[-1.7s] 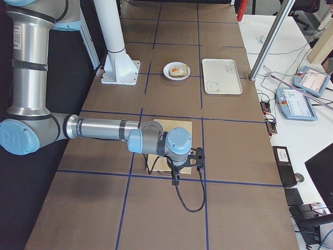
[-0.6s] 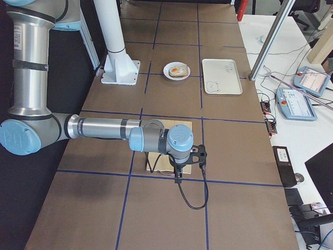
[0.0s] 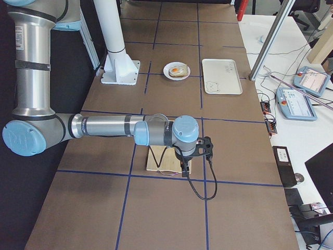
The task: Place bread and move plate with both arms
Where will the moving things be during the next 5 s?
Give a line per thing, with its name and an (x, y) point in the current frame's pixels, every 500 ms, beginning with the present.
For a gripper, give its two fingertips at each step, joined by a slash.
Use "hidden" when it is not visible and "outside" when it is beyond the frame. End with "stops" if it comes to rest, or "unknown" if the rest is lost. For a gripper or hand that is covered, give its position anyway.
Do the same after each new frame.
robot's right gripper: (183, 153)/(185, 172) (188, 142)/(190, 160) (188, 133)/(188, 149) (181, 136)/(180, 151) (176, 141)/(175, 155) (175, 140)/(175, 154) (176, 139)/(175, 153) (175, 139)/(174, 153) (175, 141)/(174, 153) (174, 146)/(174, 149) (174, 145)/(174, 146)

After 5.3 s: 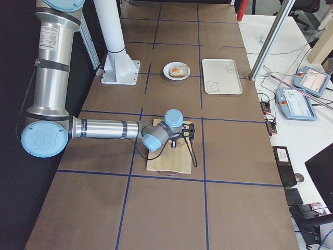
plain bread slice: (175, 137) hidden hidden hidden (179, 70) stops
robot's left gripper: outside outside outside outside outside outside outside outside outside outside/(190, 1) (192, 12)/(192, 14)
robot's right gripper: (174, 141)/(174, 142) (180, 126)/(180, 127) (196, 92)/(196, 92) (190, 66)/(190, 67) (178, 66)/(178, 66) (176, 70)/(176, 71) (177, 71)/(177, 71) (179, 69)/(178, 72) (182, 63)/(181, 75) (192, 64)/(190, 76) (194, 70)/(195, 81)

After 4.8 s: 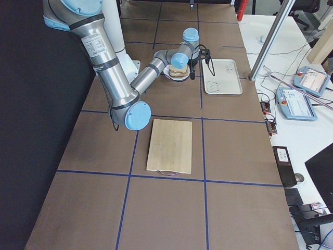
robot's left gripper: (192, 7)/(192, 10) (192, 20)/(192, 21) (188, 35)/(190, 36) (181, 54)/(183, 54) (178, 61)/(180, 62) (178, 63)/(179, 63) (177, 64)/(178, 65) (176, 66)/(177, 66) (176, 66)/(177, 66) (177, 66)/(177, 66) (178, 64)/(178, 64)
robot's right gripper: (193, 68)/(193, 79) (198, 78)/(200, 88) (200, 91)/(204, 103) (200, 96)/(204, 108) stops

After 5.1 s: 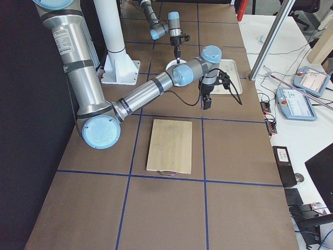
plain bread slice: hidden hidden (200, 61) (219, 64) (223, 67) (224, 69) stops
round white plate: (179, 68) (186, 65) (191, 62) hidden hidden (221, 72) stops
robot's left gripper: (179, 63)/(179, 63) (183, 58)/(183, 58) (192, 57)/(193, 57) (210, 60)/(210, 60) (215, 64)/(215, 64) (215, 66)/(215, 65) (216, 59)/(221, 58) (216, 40)/(222, 39) (218, 17)/(221, 17) outside/(219, 0) outside
robot's right gripper: (202, 96)/(205, 109) (202, 96)/(206, 109) (203, 97)/(206, 109) (204, 95)/(208, 109) (205, 94)/(208, 107) (205, 94)/(209, 107) (205, 94)/(209, 107) (205, 97)/(208, 110) (206, 105)/(209, 118) (204, 116)/(208, 130) (201, 127)/(204, 143)

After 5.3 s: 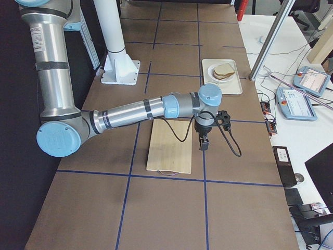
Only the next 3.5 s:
robot's right gripper: (198, 133)/(201, 149) (192, 141)/(194, 158) (185, 148)/(186, 166) (177, 156)/(176, 174) (176, 157)/(174, 176) (180, 159)/(179, 177) (182, 158)/(180, 177) (183, 157)/(181, 176)

